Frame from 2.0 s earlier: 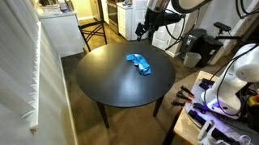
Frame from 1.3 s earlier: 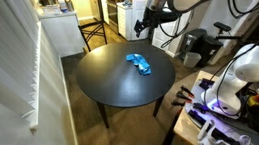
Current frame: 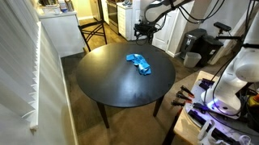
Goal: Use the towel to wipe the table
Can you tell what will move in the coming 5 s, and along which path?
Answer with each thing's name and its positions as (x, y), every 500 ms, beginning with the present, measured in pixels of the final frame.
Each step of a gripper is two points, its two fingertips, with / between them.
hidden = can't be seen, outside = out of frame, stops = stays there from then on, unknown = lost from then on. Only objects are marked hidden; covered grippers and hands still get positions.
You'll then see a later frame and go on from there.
blue towel: (140, 64) (140, 64) (140, 64) (140, 64) (140, 64) (140, 64) (140, 62) (141, 61) (144, 59) (144, 60) (148, 63)
gripper: (149, 42)/(139, 41) (145, 46)/(136, 44) (144, 56)/(137, 52) (143, 61)/(137, 57) (143, 61)/(137, 57) (142, 65)/(137, 61) (141, 65)/(137, 63) (140, 64)/(139, 63) (147, 60)/(147, 60) (146, 61)/(145, 61) (149, 64)/(149, 64)

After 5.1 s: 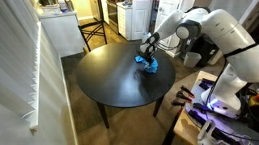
blue towel: (148, 64) (151, 67) (152, 67) (153, 68) (155, 73) (156, 78) (153, 84) (148, 89) (140, 92) (135, 92) (131, 90)
gripper: (150, 65)/(149, 64) (154, 68)/(153, 67) (154, 68)/(154, 68) (155, 69)/(154, 68) (158, 73)/(157, 73) (157, 78)/(156, 78) (154, 85)/(153, 86) (148, 91)/(146, 91) (140, 93)/(138, 94) (135, 94)/(134, 94) (130, 92)/(128, 92)

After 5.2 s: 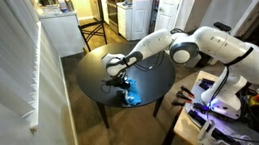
blue towel: (129, 90) (126, 87) (123, 84) (119, 80) (117, 74) (120, 70) (123, 66) (125, 66) (127, 67) (129, 68) (124, 74)
gripper: (129, 91)/(128, 91) (129, 91)/(127, 91) (122, 85)/(121, 85) (120, 80)/(119, 80) (119, 72)/(118, 72) (123, 70)/(122, 69) (125, 66)/(124, 65) (130, 60)/(130, 59) (135, 61)/(135, 60) (131, 67)/(130, 66) (124, 73)/(123, 72)

